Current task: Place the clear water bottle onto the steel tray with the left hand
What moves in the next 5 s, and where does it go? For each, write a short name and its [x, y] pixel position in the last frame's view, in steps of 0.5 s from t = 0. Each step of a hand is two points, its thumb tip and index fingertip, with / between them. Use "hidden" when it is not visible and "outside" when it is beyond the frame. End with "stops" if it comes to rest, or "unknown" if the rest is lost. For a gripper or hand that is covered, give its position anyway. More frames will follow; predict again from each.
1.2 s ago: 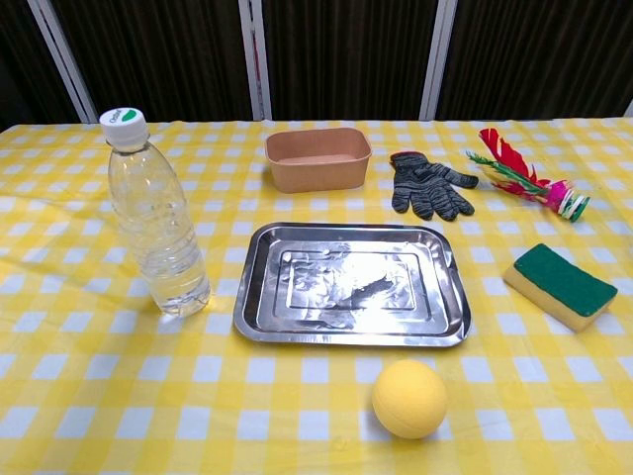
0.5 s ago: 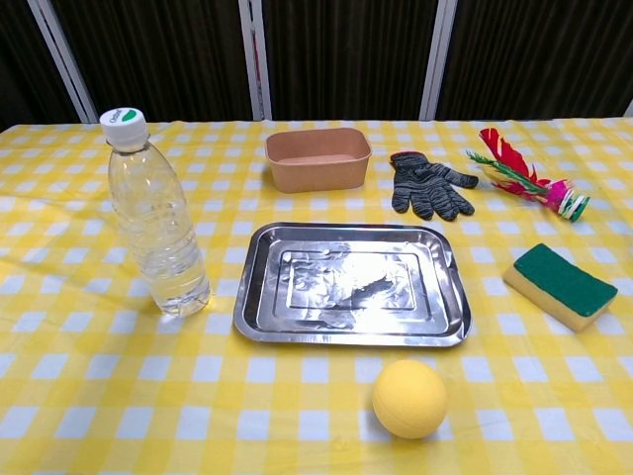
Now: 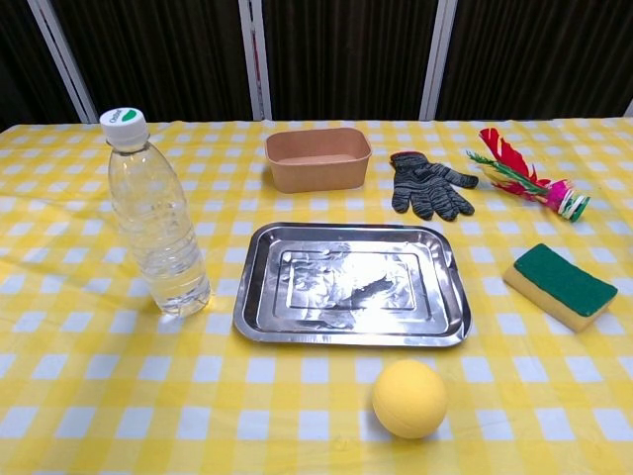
clear water bottle: [155, 218] [155, 218] [155, 218] [143, 209] [151, 149] [168, 52] [125, 53] [136, 97] [214, 49] [259, 75] [324, 133]
left robot hand: outside [72, 268]/[104, 179] [155, 266]/[163, 191] [172, 238]/[181, 202] [178, 161]/[191, 132] [210, 76]/[228, 51] outside [161, 107]/[188, 84] [243, 39]/[267, 14] [294, 78]/[304, 49] [362, 165]/[361, 135]

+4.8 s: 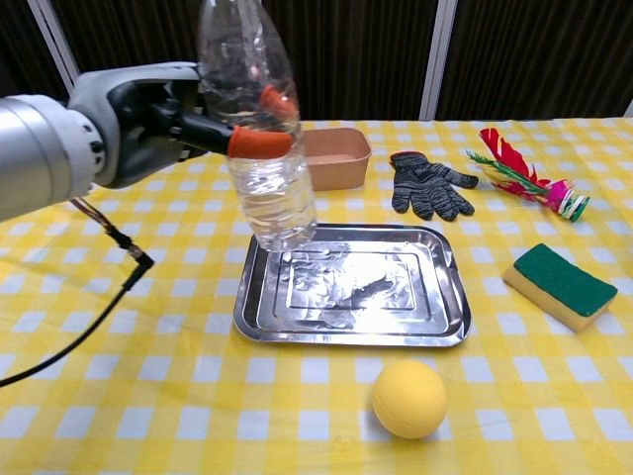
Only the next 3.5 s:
clear water bottle: [257, 114] [334, 139] [87, 95] [55, 132] [259, 161] [324, 198] [325, 209] [322, 210]
left robot hand: [292, 143]/[296, 114] [373, 171]/[372, 141] [120, 111]/[133, 84] [75, 143]/[91, 117] [289, 190]/[287, 158] [353, 226]/[346, 195] [358, 248]/[338, 175] [239, 216]/[233, 118]

